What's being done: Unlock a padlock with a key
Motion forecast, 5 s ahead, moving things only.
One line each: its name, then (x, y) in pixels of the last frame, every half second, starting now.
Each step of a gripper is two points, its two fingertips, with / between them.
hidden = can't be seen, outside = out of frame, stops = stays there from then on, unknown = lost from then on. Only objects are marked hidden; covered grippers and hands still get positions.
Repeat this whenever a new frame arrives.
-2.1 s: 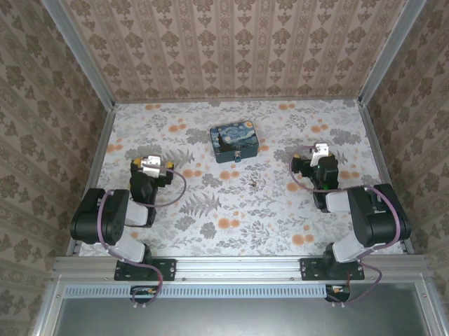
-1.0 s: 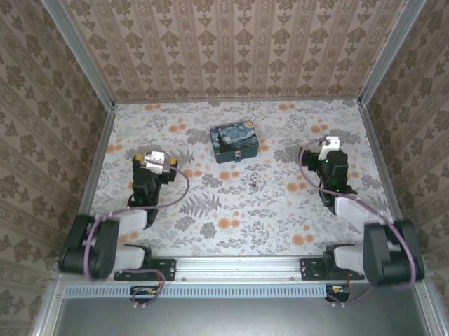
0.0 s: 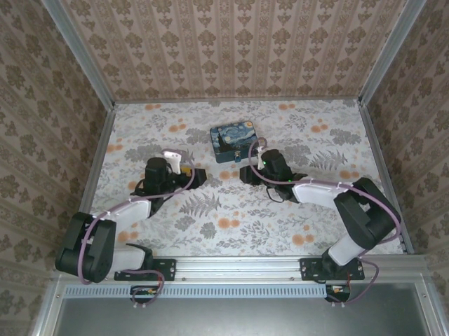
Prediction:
robot's left gripper: (191, 169)/(206, 170) (192, 169)/(206, 171) (196, 172)/(209, 176) (197, 173)/(210, 176) (197, 173)/(210, 176) (197, 173)/(210, 176) (197, 173)/(211, 176) (197, 174)/(210, 178) stops
robot's right gripper: (241, 170)/(252, 169) (249, 171)/(258, 171) (254, 181)/(262, 181) (252, 182)/(258, 183) (253, 183)/(257, 183) (251, 181)/(257, 182) (238, 163)/(248, 161) (233, 163)/(244, 162) (235, 161)/(245, 161) (233, 158)/(243, 158) (234, 157)/(240, 156)

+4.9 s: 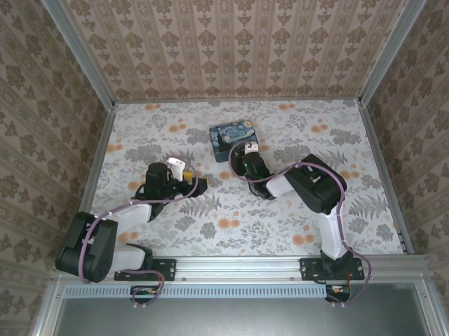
robot's left gripper: (194, 175)/(208, 179) (194, 174)/(208, 179) (194, 174)/(208, 179) (210, 177)/(220, 183) (227, 170)/(234, 169) (231, 174)/(236, 172) (232, 174)/(237, 172) (213, 170)/(217, 168) (197, 167)/(205, 168) (193, 174)/(202, 175) (193, 176)/(202, 177)
robot's right gripper: (234, 157)/(240, 156) (236, 157)/(239, 157) (240, 162)/(243, 162) (241, 164)/(244, 165) (239, 165)/(242, 166) (240, 163)/(242, 165) (237, 161)/(239, 163) (231, 162)/(240, 165) (225, 164)/(237, 165) (225, 163)/(238, 163) (228, 155)/(239, 155)

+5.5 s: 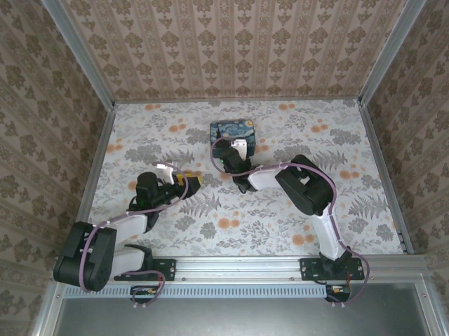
teal tin box with painted lid: (233, 139) (233, 139) (236, 141) (238, 146) (233, 149) (228, 153) (232, 153) (230, 152) (229, 153) (227, 161) (225, 171)
robot's left gripper: (193, 175)/(202, 177) (191, 174)/(200, 176) (191, 174)/(200, 176) (193, 175)/(202, 178) (210, 182)/(218, 188) (218, 183)/(227, 185) (224, 178)/(232, 176) (221, 172)/(229, 170) (210, 165)/(218, 164) (182, 164)/(191, 163) (183, 175)/(191, 173)
robot's right gripper: (229, 156)/(239, 156) (232, 156)/(237, 156) (237, 159)/(241, 159) (246, 162)/(250, 163) (241, 163)/(244, 164) (234, 163)/(238, 165) (236, 163)/(240, 165) (236, 158)/(239, 160) (239, 157)/(242, 159) (232, 167)/(236, 167) (233, 178)/(237, 176)

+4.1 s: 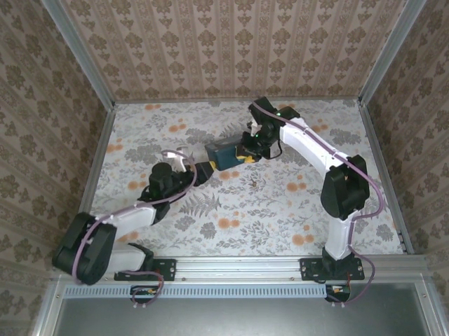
teal tin box with painted lid: (229, 153) (226, 163) (224, 173) (220, 177) (214, 179) (208, 181) stops
robot's left gripper: (207, 164)/(215, 163) (181, 167)/(190, 166) (183, 176)/(192, 173) (184, 176)/(193, 173) (183, 176)/(193, 174) (186, 164)/(198, 167) (201, 156)/(207, 171) (212, 164)/(211, 180) (213, 164)/(211, 178) (212, 165)/(211, 178) (214, 170)/(213, 179)
robot's right gripper: (238, 157)/(242, 159) (231, 172)/(235, 172) (234, 176)/(238, 174) (226, 177)/(232, 173) (221, 175)/(231, 168) (239, 165)/(247, 167) (247, 157)/(253, 158) (252, 159)/(258, 160) (254, 160)/(259, 163) stops

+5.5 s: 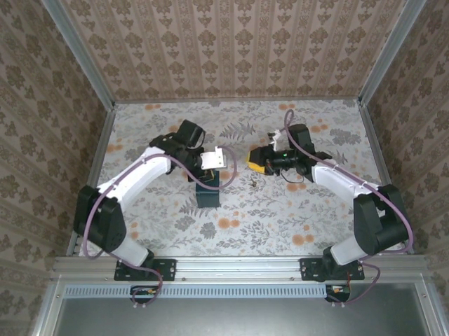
robot's left gripper: (213, 170)/(214, 175) (214, 166)/(215, 170) (215, 165)/(216, 170) (215, 167)/(217, 171) (214, 165)/(217, 172) (203, 158)/(208, 173) (210, 165)/(213, 176) (212, 169)/(213, 174) (214, 171)/(215, 175) (215, 173)/(216, 177) (215, 175)/(215, 178)
robot's right gripper: (245, 160)/(249, 164) (221, 157)/(225, 160) (215, 163)/(220, 165) (213, 166)/(216, 167) (213, 167)/(214, 168) (215, 167)/(215, 167) (215, 168)/(215, 168) (213, 169)/(213, 168) (214, 170)/(214, 170) (213, 172)/(213, 172) (213, 174)/(214, 171)

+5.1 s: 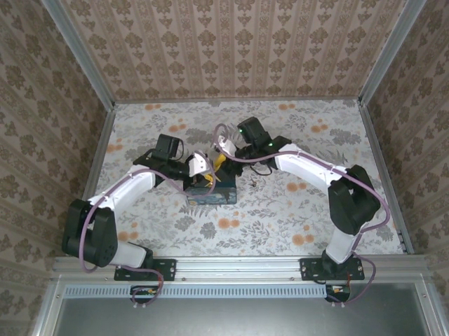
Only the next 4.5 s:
teal tin box with painted lid: (211, 187) (207, 186) (205, 187) (204, 186) stops
small keys on a ring: (253, 183) (253, 183) (253, 183) (253, 183) (253, 183) hidden hidden hidden (258, 192) hidden
robot's left gripper: (214, 177)/(215, 179) (208, 174)/(209, 176) (207, 175)/(208, 177) (205, 174)/(206, 175) stops
robot's right gripper: (212, 173)/(214, 164) (250, 161)/(258, 157) (257, 187)/(264, 187) (251, 181)/(257, 181) (251, 180)/(256, 180) (251, 183)/(256, 183) (253, 184)/(253, 184) (256, 190)/(260, 192) (250, 184)/(254, 180) (255, 197)/(256, 191)

